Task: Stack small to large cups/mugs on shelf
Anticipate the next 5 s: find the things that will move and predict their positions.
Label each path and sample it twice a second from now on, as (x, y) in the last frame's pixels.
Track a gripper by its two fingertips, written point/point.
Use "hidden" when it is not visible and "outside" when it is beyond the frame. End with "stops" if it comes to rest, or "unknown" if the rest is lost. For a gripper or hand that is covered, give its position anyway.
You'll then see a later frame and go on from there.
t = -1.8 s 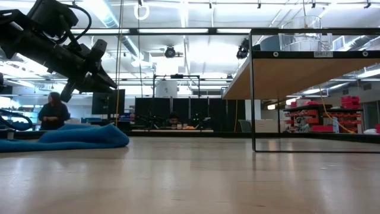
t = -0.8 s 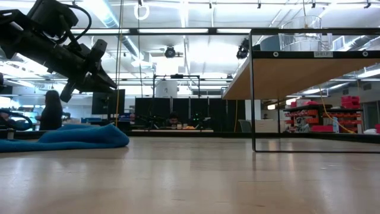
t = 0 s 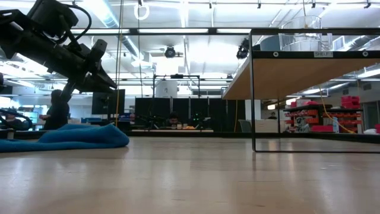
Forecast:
robot's left gripper: (114, 90)/(117, 86) (114, 90)/(117, 86) (114, 90)/(117, 86) (114, 90)/(117, 86) (114, 90)/(117, 86) (114, 90)/(117, 86) (114, 90)/(117, 86) (114, 90)/(117, 86) (114, 90)/(117, 86) (114, 90)/(117, 86) (120, 29)/(121, 24)

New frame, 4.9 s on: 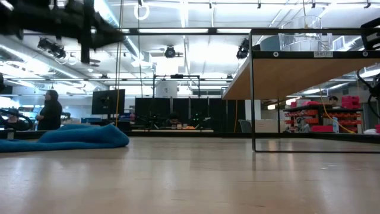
robot's left gripper: (125, 44)/(126, 39) (97, 7)/(98, 2) (82, 4)/outside (94, 23)/(94, 17) (103, 51)/(104, 48) (103, 60)/(104, 57) stops

